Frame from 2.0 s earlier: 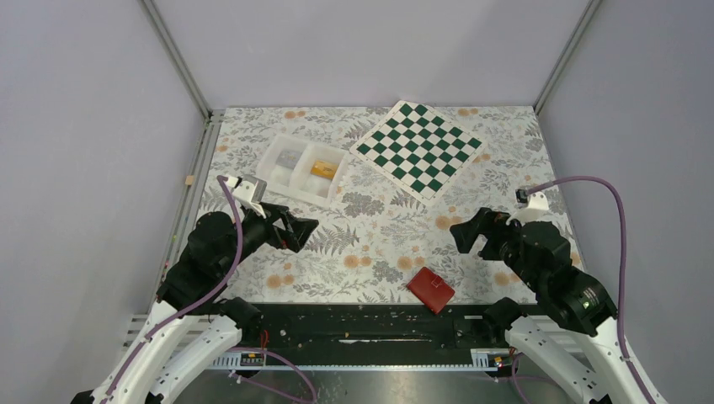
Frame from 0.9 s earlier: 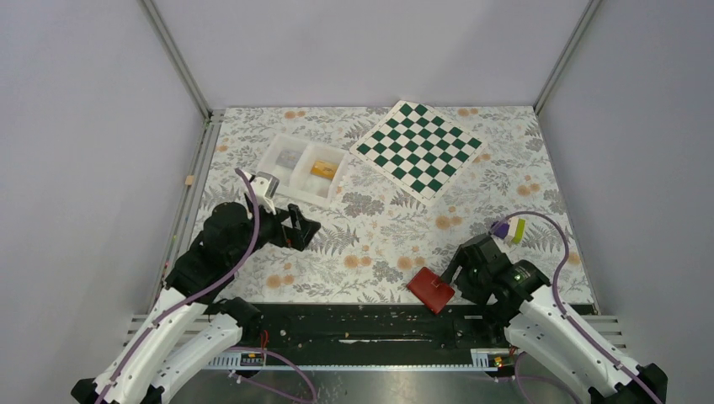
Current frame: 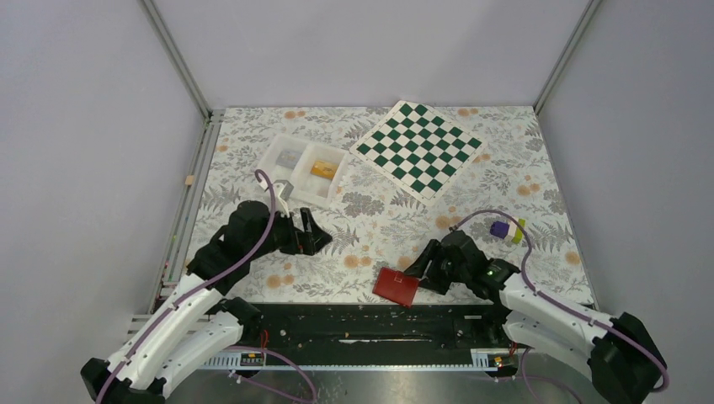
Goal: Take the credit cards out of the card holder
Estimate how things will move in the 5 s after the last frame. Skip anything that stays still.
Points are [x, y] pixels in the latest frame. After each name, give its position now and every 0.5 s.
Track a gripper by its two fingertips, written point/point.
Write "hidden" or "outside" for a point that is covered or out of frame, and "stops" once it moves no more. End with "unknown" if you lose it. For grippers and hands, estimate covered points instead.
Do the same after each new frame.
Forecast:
red card holder: [395, 287] [386, 286] [386, 286] [386, 286] [386, 286] [385, 287] [396, 274] [411, 256] hidden hidden [395, 276]
robot's left gripper: [306, 233]/[331, 236] [318, 255]/[339, 253] [345, 275]/[360, 275] [359, 280]/[372, 281] [363, 285]/[373, 285] [368, 288]/[374, 289] [365, 284]/[377, 284] [334, 235]/[353, 231] [311, 241]/[330, 234] [320, 252]/[339, 248] [357, 267]/[375, 272]
robot's right gripper: [404, 273]/[417, 283] [405, 275]/[405, 275] [406, 277]/[414, 280] [400, 277]/[407, 279] [401, 276]/[408, 278] [397, 275]/[403, 277] [401, 273]/[401, 273] [415, 230]/[415, 230] [383, 261]/[383, 261] [372, 296]/[384, 283] [411, 280]/[416, 280]

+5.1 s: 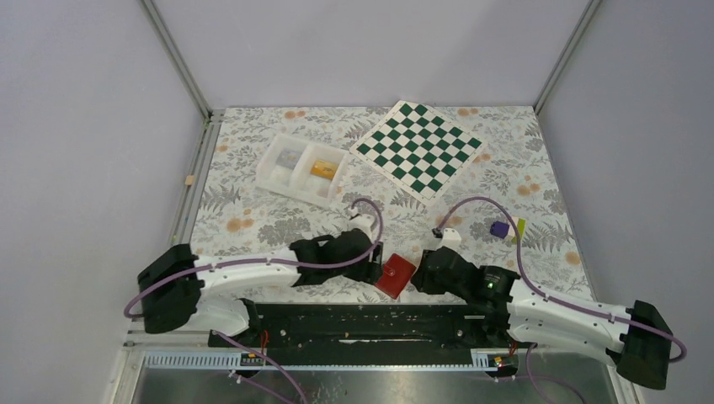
robot's left gripper: [363, 266]/[381, 272] [389, 264]/[402, 271] [384, 269]/[394, 275] [390, 271]/[390, 271] [381, 256]/[393, 262] [381, 261]/[391, 267] [387, 263]/[388, 263] [385, 260]/[386, 261] [364, 254]/[365, 254] [355, 269]/[356, 269] [358, 268]/[358, 268]
robot's right gripper: [412, 279]/[417, 279] [417, 275]/[422, 276] [418, 274]/[423, 276] [415, 274]/[421, 276] [408, 269]/[419, 275] [405, 264]/[413, 269] [406, 262]/[413, 267] [407, 262]/[413, 267] [399, 258]/[411, 263] [389, 262]/[401, 263] [383, 266]/[406, 262]

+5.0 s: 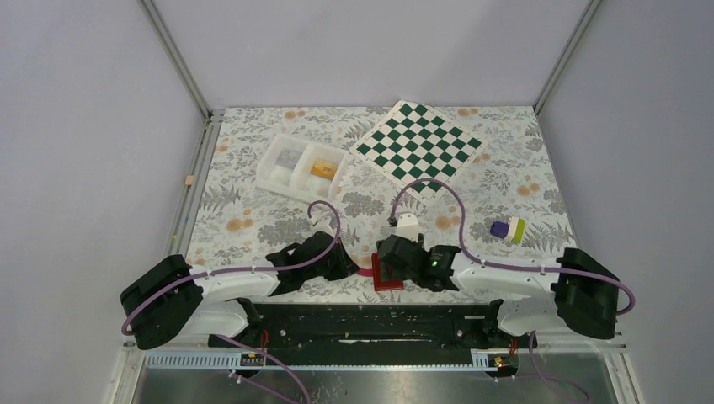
red card holder: [387, 272] hidden hidden hidden hidden hidden [397, 256] [397, 256] [396, 255] [391, 255] [380, 258]
robot's left gripper: [358, 268]/[358, 268] [357, 268]/[357, 268] [356, 268]/[356, 268] [355, 269]/[355, 269] [351, 272]/[352, 272] [349, 270]/[351, 269] [367, 268]/[377, 264] [384, 273]/[394, 268] [388, 277]/[395, 273] [379, 264]/[379, 264] [373, 273]/[374, 273]
robot's right gripper: [382, 267]/[406, 263] [369, 276]/[392, 266] [373, 277]/[396, 267] [379, 270]/[399, 261] [399, 261]/[412, 257] [407, 265]/[423, 261] [394, 268]/[403, 265] [397, 276]/[402, 275] [398, 276]/[403, 275] [395, 268]/[416, 263] [389, 264]/[411, 253]

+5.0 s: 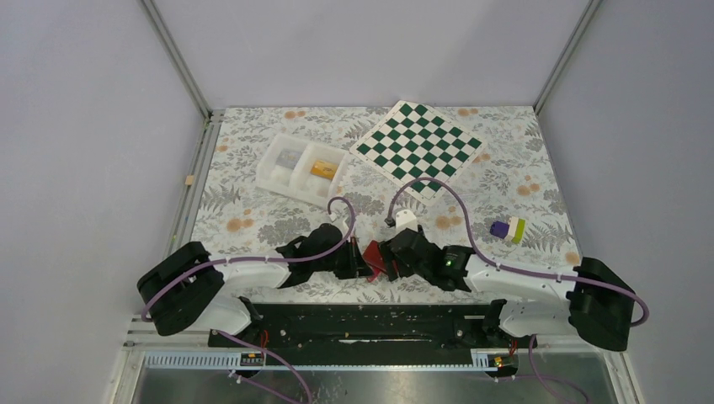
red card holder: [379, 258] [373, 259] [370, 259] [370, 259] [369, 258] [367, 257] [364, 255] [366, 253] [371, 256] stops
robot's left gripper: [373, 273]/[373, 273] [367, 270]/[367, 270] [363, 272]/[364, 272] [362, 271]/[362, 270] [361, 270]/[361, 270] [355, 274]/[356, 274] [350, 278]/[350, 278] [347, 275]/[347, 275] stops
robot's right gripper: [386, 264]/[408, 253] [375, 267]/[394, 254] [378, 265]/[393, 255] [374, 268]/[393, 254] [385, 257]/[392, 252] [385, 255]/[393, 251] [379, 250]/[390, 244] [384, 243]/[384, 243] [396, 266]/[404, 266] [396, 250]/[407, 250] [360, 260]/[366, 259]

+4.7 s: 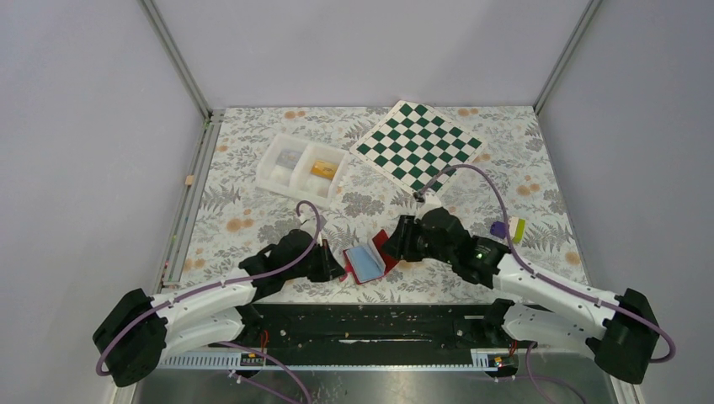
robot's right gripper: [381, 248]/[390, 247] [350, 260]/[358, 259] [355, 261]/[366, 259] [359, 261]/[370, 258] [359, 262]/[372, 259] [358, 264]/[372, 259] [367, 259]/[380, 256] [376, 255]/[388, 251] [386, 255]/[400, 251] [389, 259]/[403, 256] [391, 260]/[391, 260]

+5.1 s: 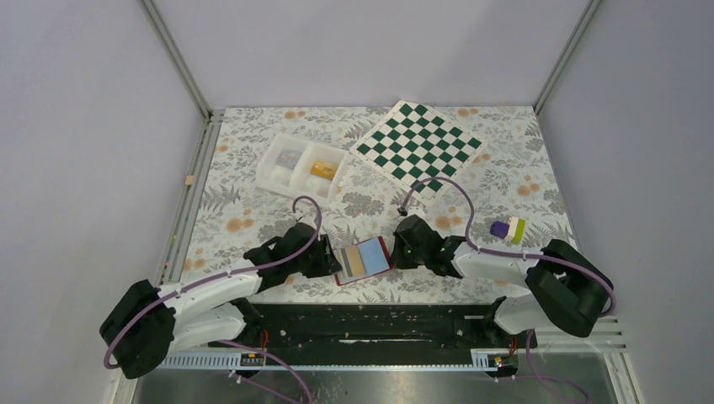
robot's left gripper: [331, 268]/[340, 267] [339, 253]/[349, 252] [346, 264]/[352, 264] [345, 262]/[351, 261] [343, 270]/[346, 270] stops
robot's right gripper: [391, 260]/[391, 260] [394, 267]/[394, 267] [398, 266]/[403, 267] [371, 255]/[382, 254] [362, 269]/[375, 265] [353, 272]/[372, 266] [349, 277]/[372, 267] [348, 283]/[371, 270] [347, 283]/[370, 269] [353, 281]/[373, 269] [354, 277]/[369, 269]

